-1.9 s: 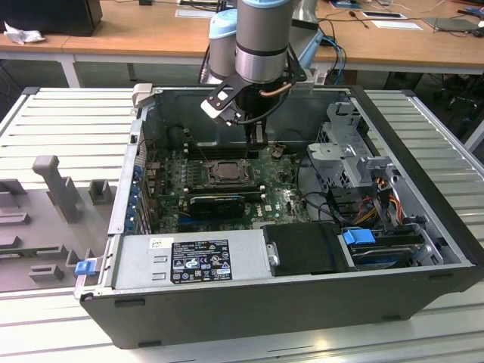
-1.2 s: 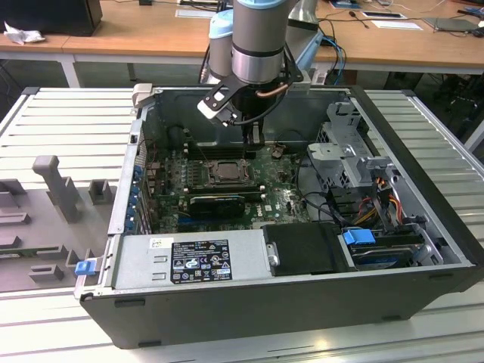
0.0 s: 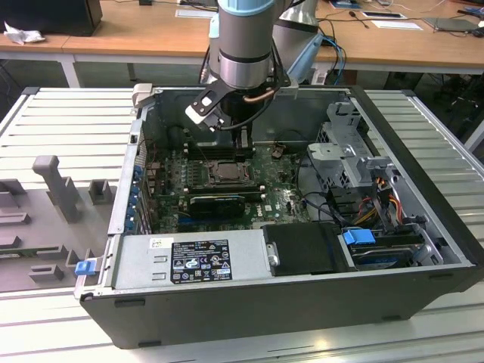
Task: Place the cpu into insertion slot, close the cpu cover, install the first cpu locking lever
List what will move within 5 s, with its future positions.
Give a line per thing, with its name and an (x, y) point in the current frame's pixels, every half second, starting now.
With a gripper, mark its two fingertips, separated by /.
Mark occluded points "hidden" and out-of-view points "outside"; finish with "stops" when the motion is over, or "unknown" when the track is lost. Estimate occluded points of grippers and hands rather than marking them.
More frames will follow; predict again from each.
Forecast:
gripper: (239, 162)/(239, 162) (235, 162)/(235, 162) (231, 162)/(231, 162) (230, 162)/(230, 162) (230, 159)/(230, 159) (230, 156)/(230, 156) (231, 148)/(231, 148) stops

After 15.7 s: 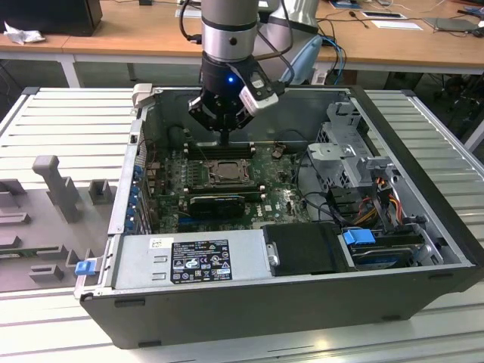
metal cpu locking lever: (197, 147) (197, 147) (197, 147) (197, 147) (198, 147) (198, 146) (199, 146) (206, 148) (222, 152) stops
gripper: (224, 146)/(224, 146) (217, 146)/(217, 146) (206, 147)/(205, 147) (197, 148)/(196, 148) (191, 148)/(191, 149) (187, 148)/(187, 148) (187, 144)/(187, 144) (194, 144)/(194, 144) (209, 144)/(209, 144) (220, 143)/(220, 143) (221, 142)/(221, 142)

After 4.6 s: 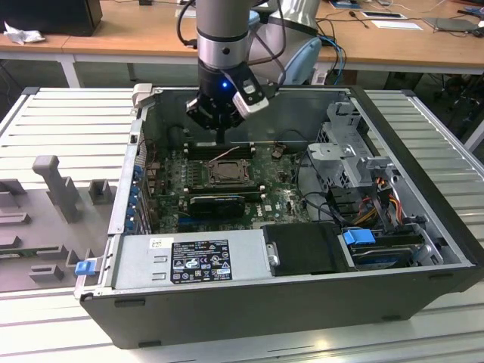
gripper: (220, 143)/(220, 143) (222, 143)/(221, 143) (223, 147)/(223, 147) (226, 149)/(226, 149) (227, 149)/(227, 149) (231, 150)/(230, 150) (232, 154)/(232, 154) (234, 156)/(233, 156) stops

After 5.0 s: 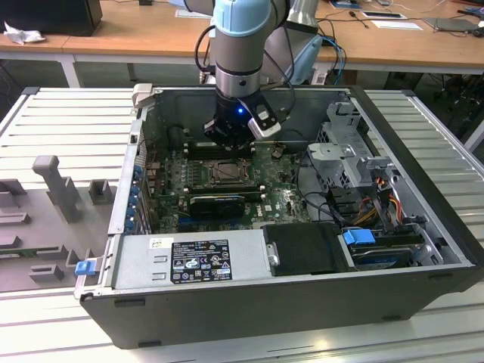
gripper: (234, 158)/(234, 158) (234, 158)/(234, 158) (234, 159)/(234, 159) (234, 160)/(234, 160) (234, 159)/(234, 159) (234, 155)/(234, 155) (234, 155)/(234, 155) (234, 156)/(234, 156) (234, 156)/(234, 156) (235, 153)/(235, 153) (235, 147)/(235, 147)

